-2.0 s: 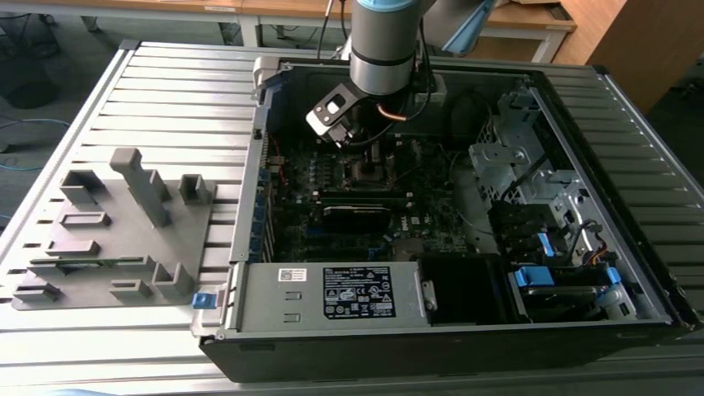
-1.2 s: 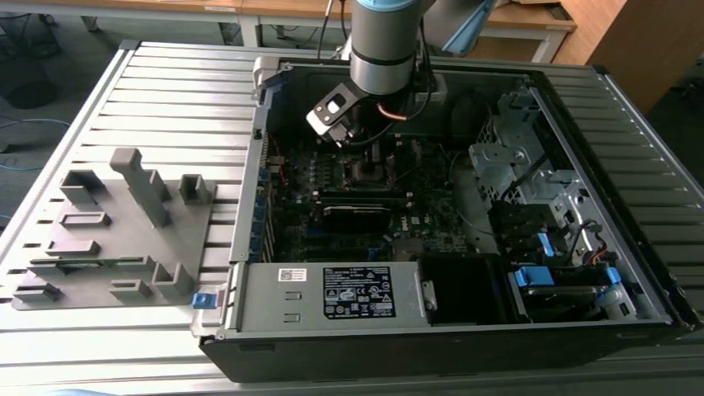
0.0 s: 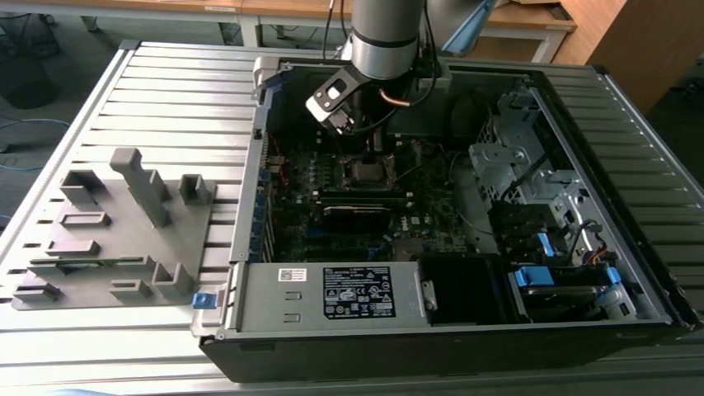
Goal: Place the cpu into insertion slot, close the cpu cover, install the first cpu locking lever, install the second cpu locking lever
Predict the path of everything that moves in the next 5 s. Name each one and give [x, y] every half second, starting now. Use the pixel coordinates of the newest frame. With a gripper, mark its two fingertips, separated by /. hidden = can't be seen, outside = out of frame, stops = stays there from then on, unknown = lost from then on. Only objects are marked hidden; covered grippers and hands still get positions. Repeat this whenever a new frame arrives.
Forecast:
gripper: [372, 159]/[372, 158] [372, 159]/[372, 158] [372, 158]/[372, 158] [372, 158]/[372, 158] [372, 158]/[372, 158] [372, 157]/[372, 156] [372, 153]/[372, 153] [373, 149]/[373, 149] [373, 144]/[373, 144] stops

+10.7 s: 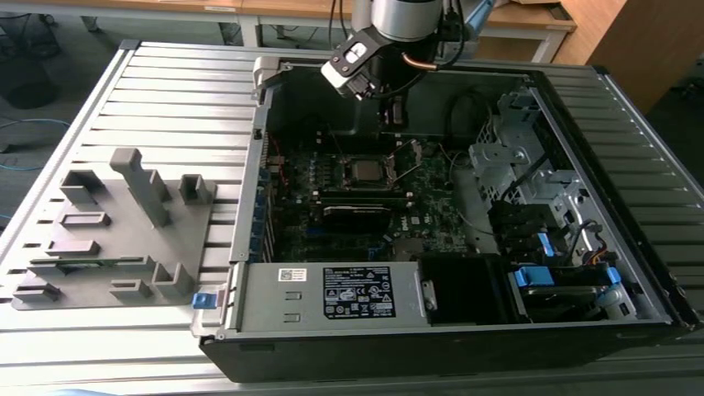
gripper: [386, 138]/[386, 138] [391, 138]/[391, 138] [397, 138]/[397, 138] [403, 138]/[403, 138] [408, 138]/[408, 138] [413, 138]/[413, 137] [420, 138]/[420, 137] [429, 138]/[429, 137] stops

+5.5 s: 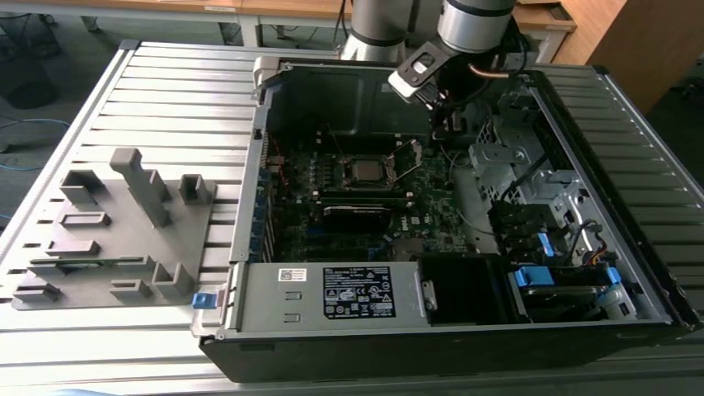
gripper: [432, 142]/[432, 141] [432, 144]/[432, 144] [432, 146]/[432, 146] [431, 149]/[431, 149] [431, 150]/[430, 149] [430, 150]/[430, 149] [430, 150]/[430, 149] [430, 151]/[430, 151] [430, 151]/[430, 151] [426, 151]/[426, 151] [420, 151]/[420, 151]

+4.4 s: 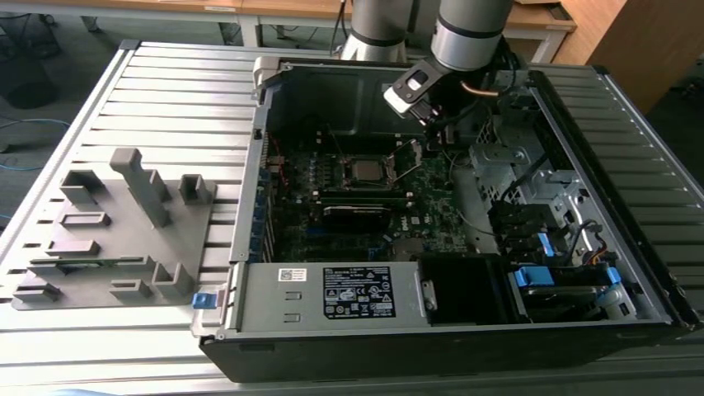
metal CPU socket cover: [405, 161] [401, 159] [397, 158] [389, 160] [381, 164] [373, 168] [366, 171] stops
gripper: [427, 151]/[427, 151] [422, 151]/[422, 151] [412, 151]/[412, 151] [401, 152]/[401, 151] [394, 152]/[393, 151] [393, 152]/[393, 151] [393, 152]/[393, 151] [393, 152]/[393, 151] [390, 152]/[390, 152] stops

